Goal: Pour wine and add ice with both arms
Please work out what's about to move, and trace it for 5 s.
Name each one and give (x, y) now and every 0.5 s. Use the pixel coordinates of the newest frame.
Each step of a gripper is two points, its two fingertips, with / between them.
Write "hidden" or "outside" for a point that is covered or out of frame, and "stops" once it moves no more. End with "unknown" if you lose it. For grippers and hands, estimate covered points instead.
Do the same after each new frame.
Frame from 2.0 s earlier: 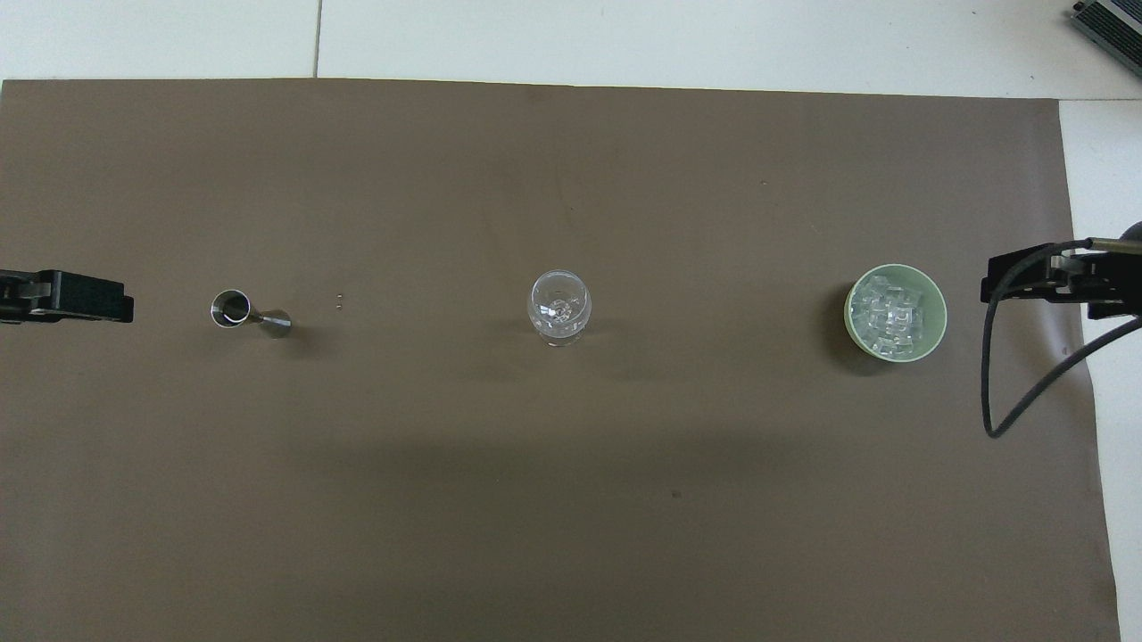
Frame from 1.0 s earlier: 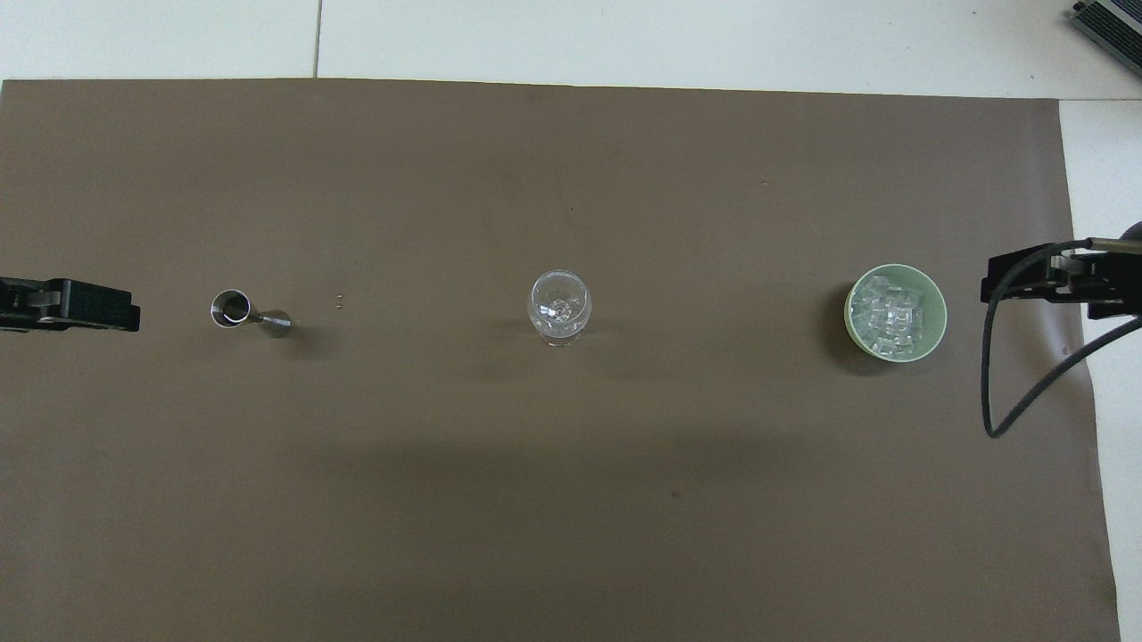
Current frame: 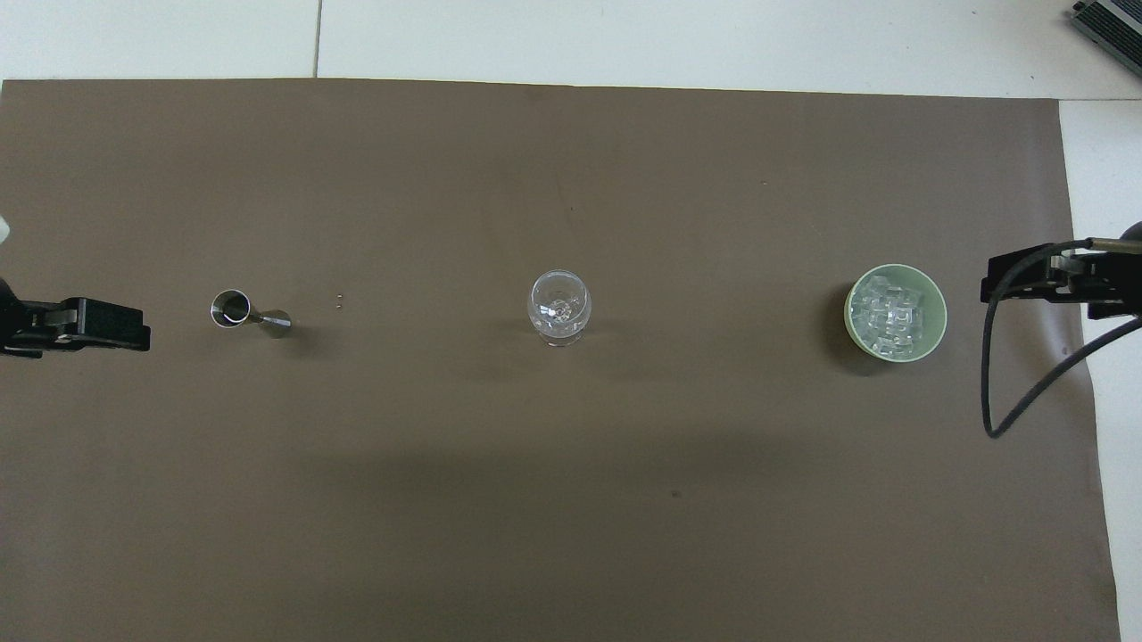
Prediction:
robot's left gripper: (140, 342)/(39, 352) (148, 332)/(63, 378) (165, 311)/(120, 387) (153, 292)/(144, 374) (151, 297)/(167, 372) (156, 308)/(189, 371) (167, 315)/(208, 370) (190, 326)/(233, 377) (216, 320)/(262, 364) (236, 308)/(286, 348) (234, 308)/(283, 342)

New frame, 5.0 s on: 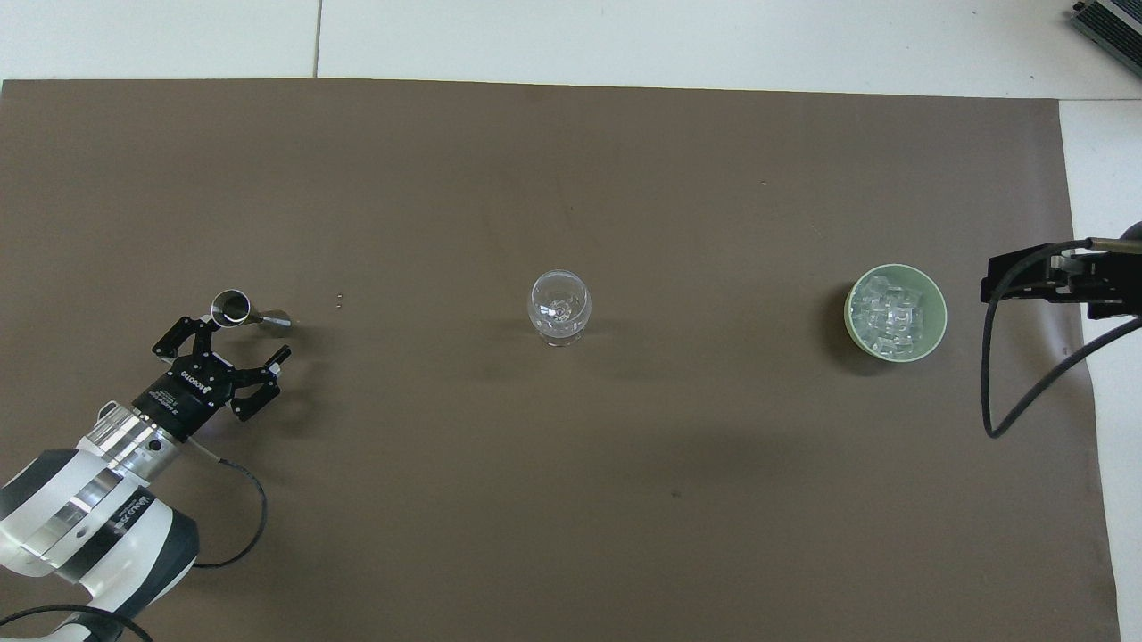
steel jigger: (250, 314) (250, 314) (250, 314) (250, 314) (250, 314) (252, 314) (249, 297) (294, 263) (332, 242) (410, 209) (455, 230)
robot's left gripper: (233, 308)/(283, 342) (237, 305)/(278, 331) (241, 300)/(277, 323) (250, 301)/(276, 317) (250, 301)/(271, 314) (254, 303)/(267, 311) (250, 287)/(263, 295) (294, 254)/(307, 263) (351, 218)/(365, 229) (415, 206)/(429, 218) (476, 235)/(490, 247)

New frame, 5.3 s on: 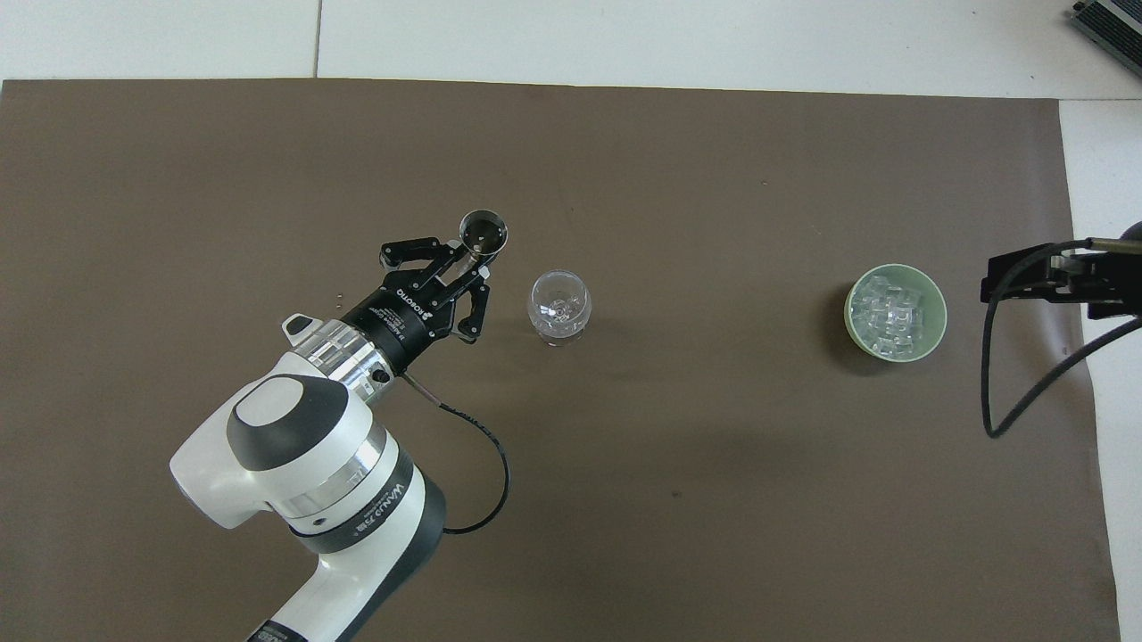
steel jigger: (478, 241) (507, 262) (520, 268) (522, 268) (526, 269) (527, 270) (530, 273) (523, 269) (521, 268) (520, 267) (512, 259)
robot's left gripper: (494, 245)/(507, 258) (515, 248)/(527, 262) (515, 245)/(526, 260) (516, 246)/(526, 261) (516, 246)/(524, 262) (519, 248)/(525, 263) (522, 248)/(526, 263) (519, 245)/(521, 260) (517, 246)/(518, 260) (517, 246)/(517, 260) (507, 233)/(506, 247)

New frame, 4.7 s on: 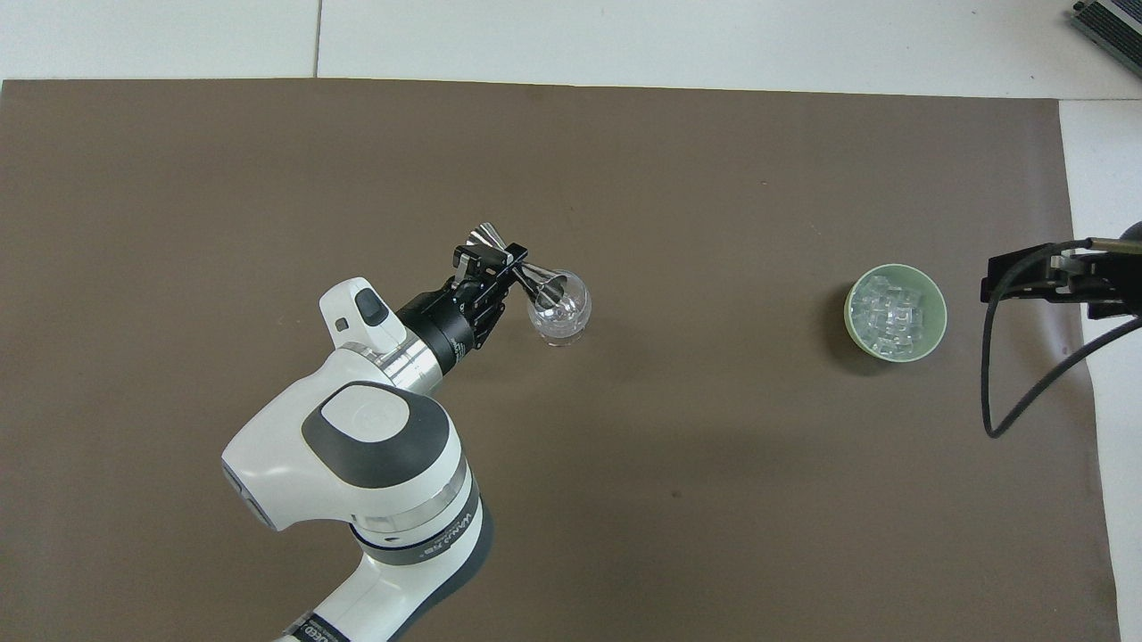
steel jigger: (519, 266) (506, 252) (506, 251) (510, 254) stops

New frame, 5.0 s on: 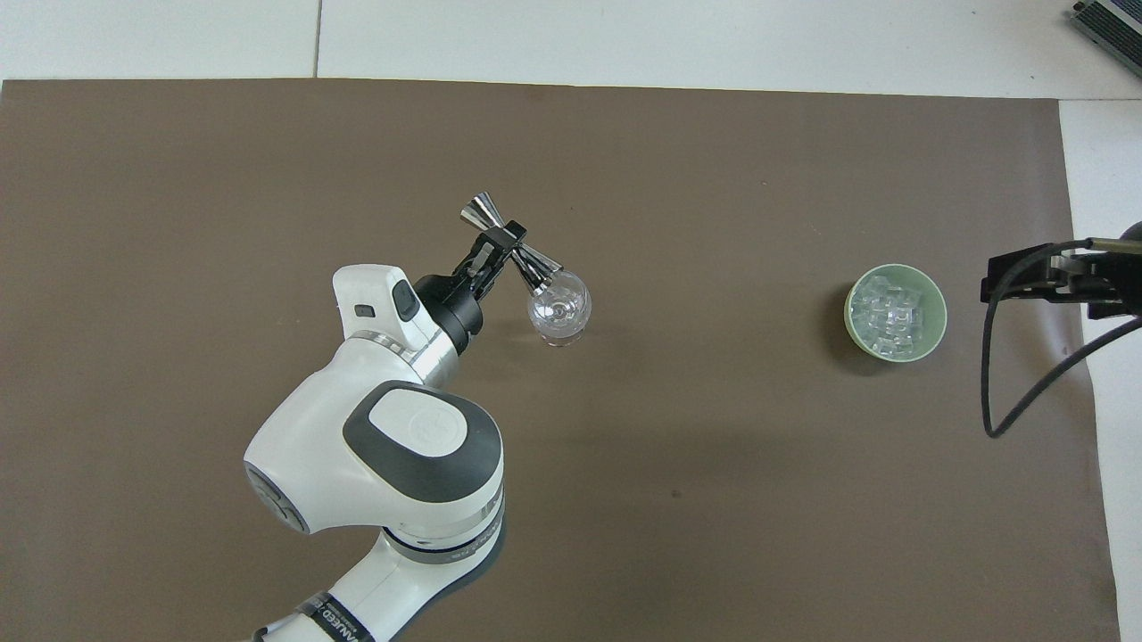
steel jigger: (514, 244) (501, 257) (465, 244) (448, 236) (393, 208) (352, 201) (287, 234) (239, 275) (253, 294) (253, 304) (256, 306)
robot's left gripper: (513, 230)/(508, 242) (499, 237)/(497, 251) (454, 220)/(458, 235) (415, 204)/(425, 219) (366, 190)/(381, 202) (325, 206)/(339, 216) (280, 235)/(294, 244) (244, 268)/(257, 276) (260, 284)/(272, 293) (258, 297)/(269, 305) (262, 298)/(274, 306)

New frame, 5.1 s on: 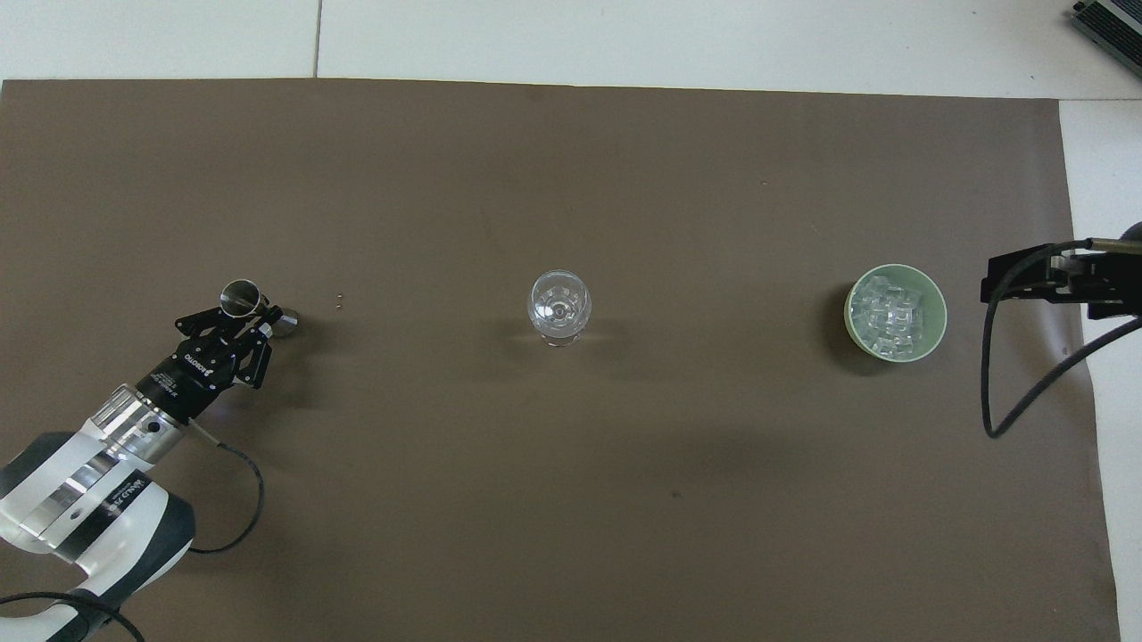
robot's left gripper: (263, 298)/(274, 306) (266, 299)/(277, 307) (266, 299)/(278, 308) (256, 297)/(283, 318) (229, 298)/(273, 342) (203, 298)/(239, 354) (161, 288)/(176, 356) (119, 284)/(99, 349) (90, 291)/(34, 335) (77, 300)/outside (102, 295)/(9, 311)
robot's right gripper: (1092, 305)/(990, 290) (1092, 305)/(990, 290) (1092, 305)/(990, 290) (1092, 305)/(990, 290) (1092, 308)/(990, 294) (1072, 309)/(977, 294) (1002, 333)/(926, 318) (946, 319)/(880, 309) (915, 320)/(883, 316) (910, 314)/(891, 312) (877, 280)/(854, 278)

